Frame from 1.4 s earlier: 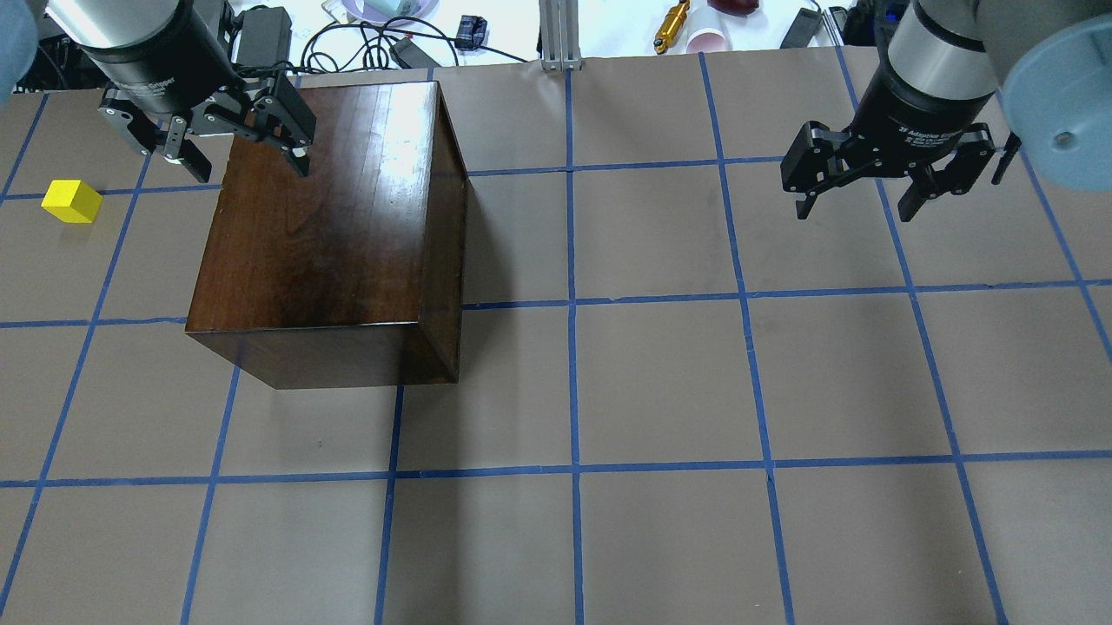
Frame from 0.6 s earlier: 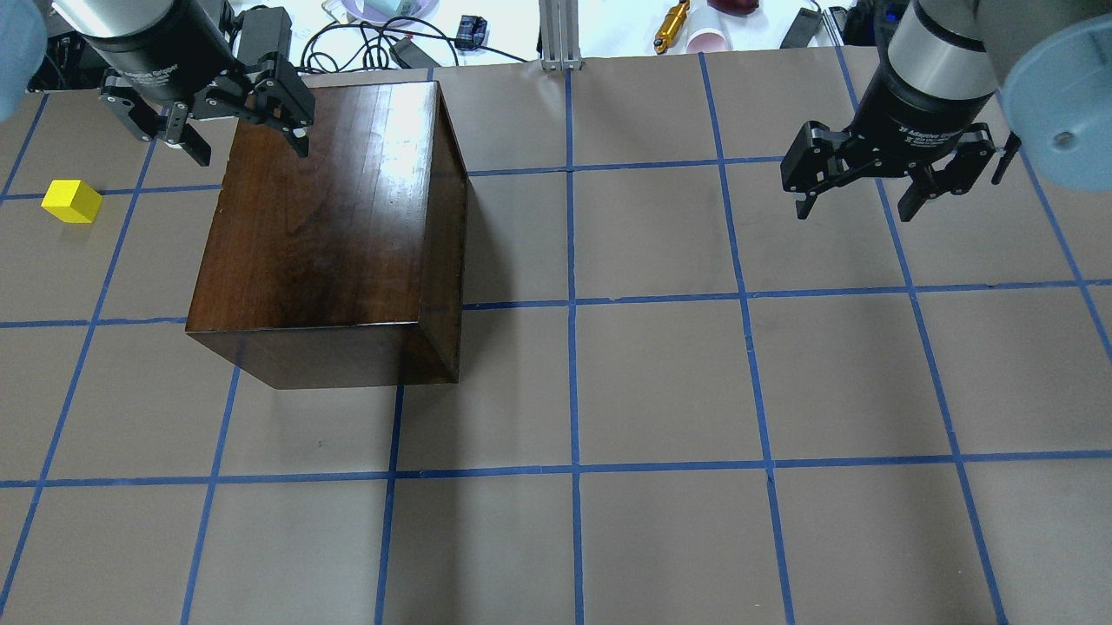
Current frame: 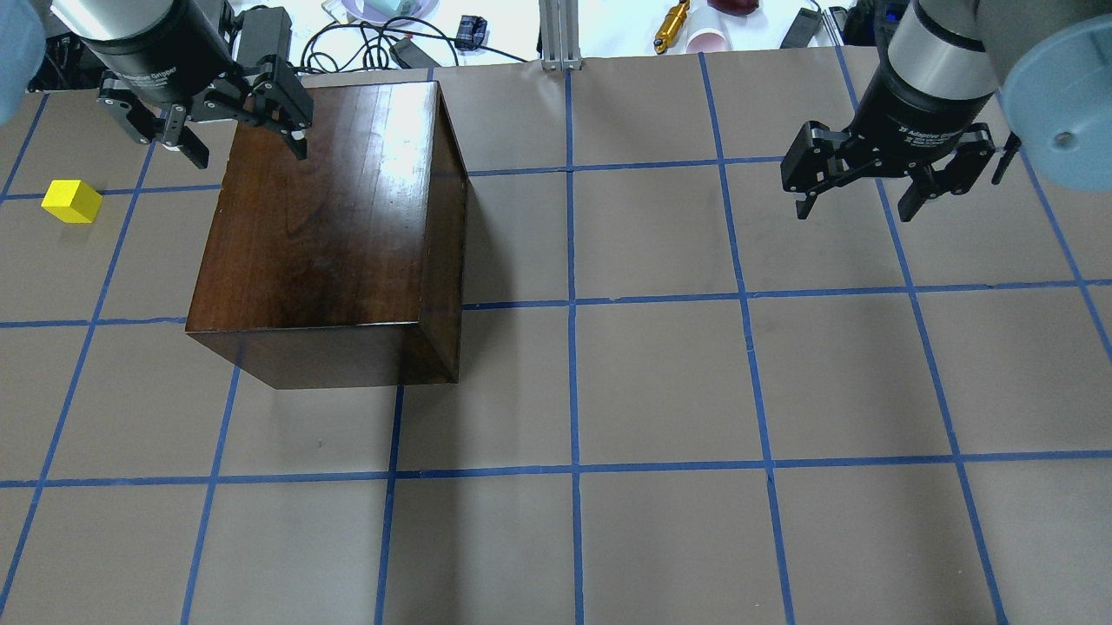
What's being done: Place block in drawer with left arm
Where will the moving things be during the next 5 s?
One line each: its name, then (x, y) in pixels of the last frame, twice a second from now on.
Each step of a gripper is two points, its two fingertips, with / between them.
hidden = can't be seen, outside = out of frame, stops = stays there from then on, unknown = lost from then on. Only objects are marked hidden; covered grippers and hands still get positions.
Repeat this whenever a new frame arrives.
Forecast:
robot's left gripper: (212, 161)/(302, 151) (215, 164)/(305, 154) (212, 164)/(301, 153) (150, 159)/(233, 151) (80, 161)/(152, 158) (64, 156)/(124, 149) (73, 169)/(121, 155) (103, 178)/(145, 161) (145, 193)/(182, 176) (182, 203)/(217, 184) (195, 221)/(230, 202)

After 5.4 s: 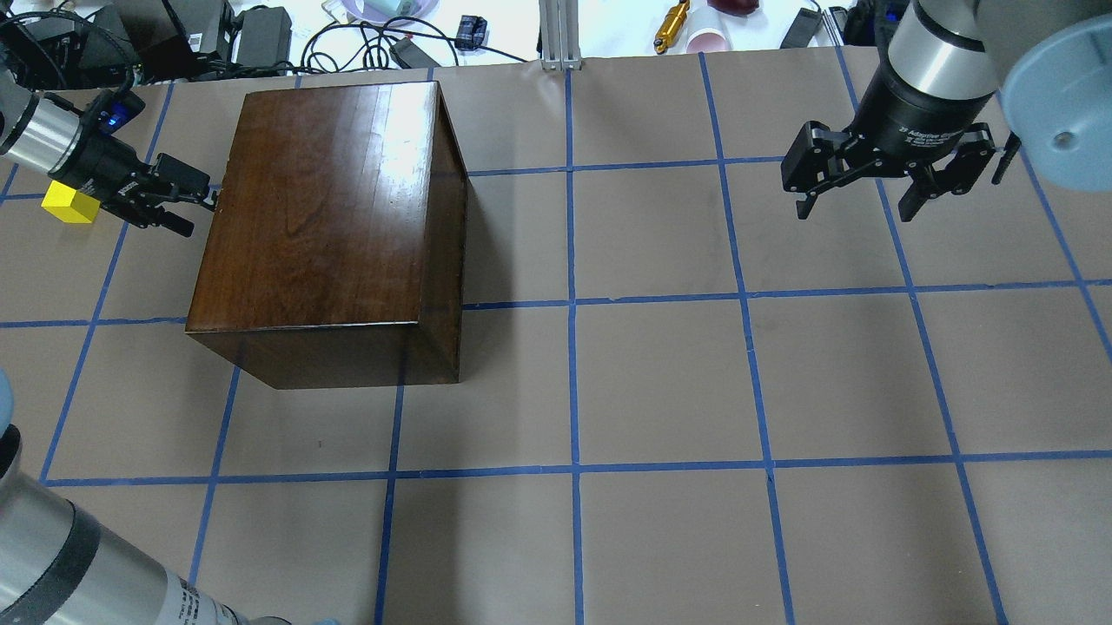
wooden drawer with metal handle: (320, 227) (320, 227) (320, 227) (318, 227) (309, 227) (298, 229) (287, 229) (279, 229) (266, 231) (260, 231) (252, 231)
robot's left gripper: (196, 230)/(232, 212) (202, 239)/(236, 222) (206, 243)/(239, 226) (205, 245)/(236, 230) (192, 247)/(225, 233) (179, 251)/(214, 238) (167, 254)/(202, 242) (158, 254)/(194, 243) (142, 258)/(180, 247) (133, 256)/(172, 246) (120, 260)/(160, 250)

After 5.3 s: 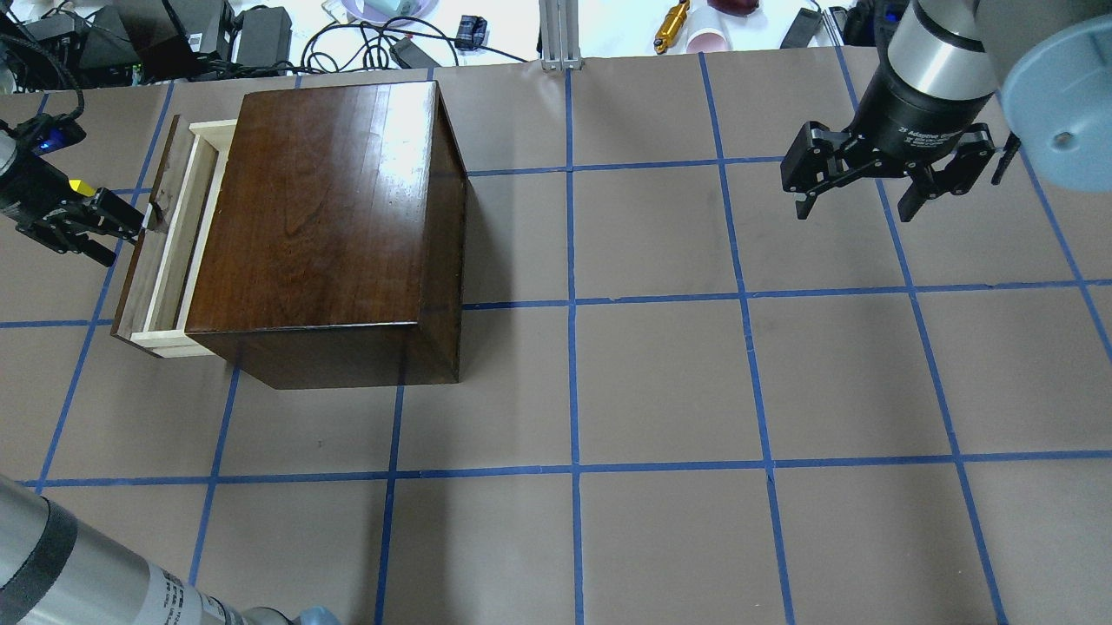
robot's left gripper: (116, 261)/(156, 251) (107, 260)/(148, 250) (95, 264)/(136, 253) (88, 261)/(130, 250) (66, 248)/(114, 237) (18, 229)/(74, 221) outside/(44, 179) outside/(47, 161) (2, 179)/(55, 174) (9, 191)/(58, 189) (22, 192)/(70, 192)

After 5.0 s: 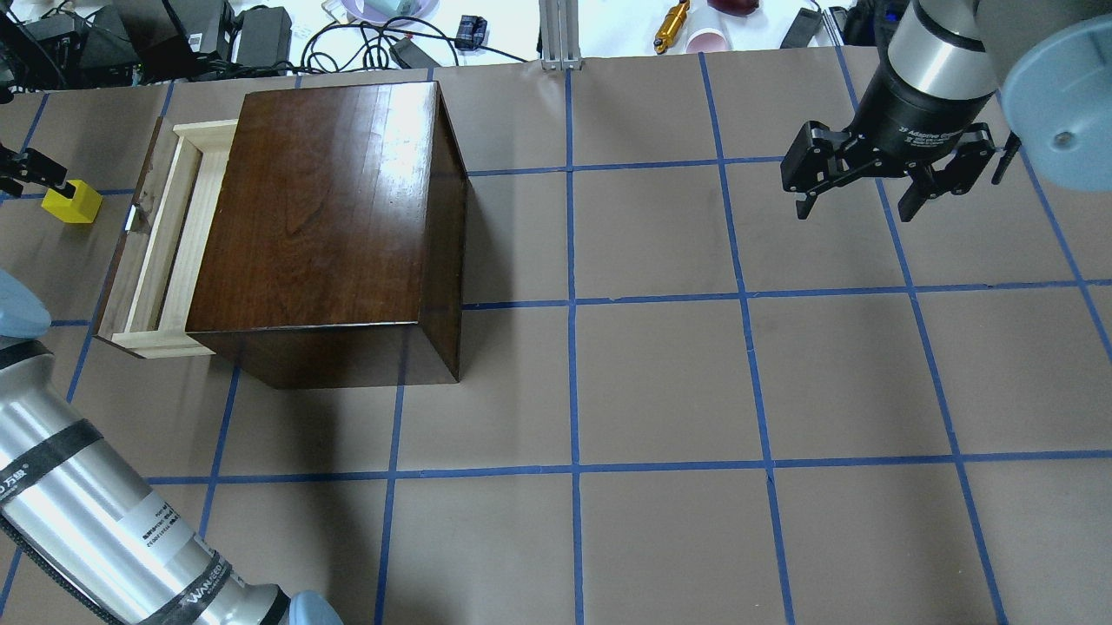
yellow block: (71, 201) (71, 201) (71, 201) (71, 201) (66, 199) (50, 190) (39, 184) (52, 181) (91, 181) (125, 202) (159, 223)
robot's left gripper: (22, 192)/(70, 192) (34, 191)/(81, 188) (43, 194)/(88, 192) (52, 199)/(92, 196) (60, 198)/(86, 197) (40, 186)/(68, 185) (30, 182)/(60, 180) (34, 176)/(68, 170) (88, 183)/(125, 174) (140, 206)/(176, 199) (170, 229)/(204, 223)

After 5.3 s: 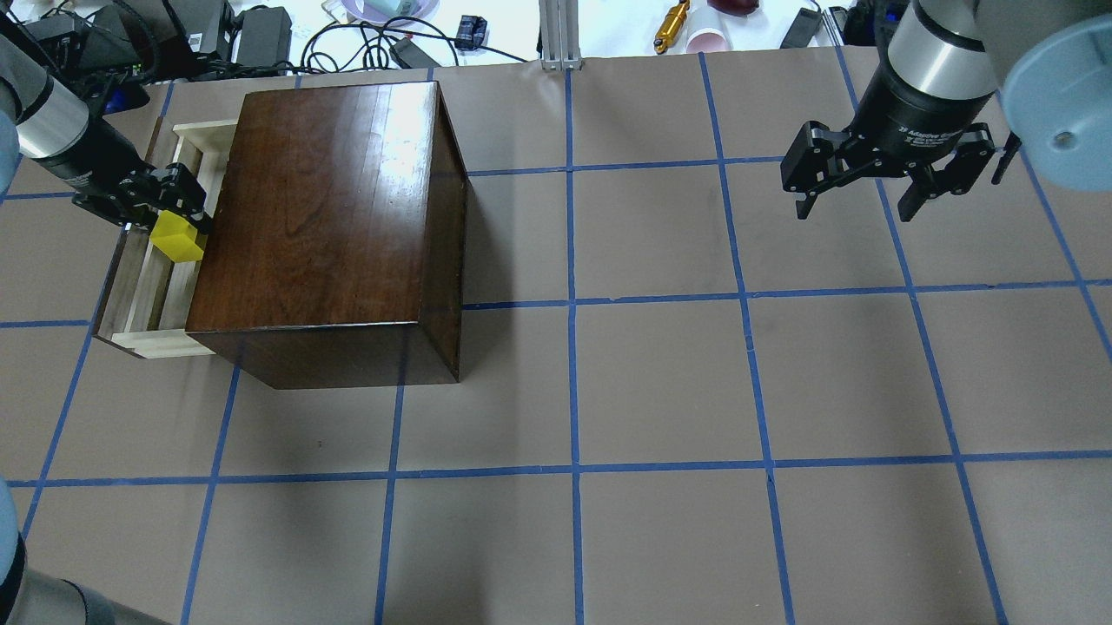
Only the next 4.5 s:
robot's left gripper: (176, 235)/(210, 229) (169, 236)/(211, 228) (142, 223)/(203, 212) (83, 204)/(154, 193) (39, 199)/(123, 188) (104, 195)/(194, 186) (179, 178)/(266, 172) (215, 170)/(298, 166) stops

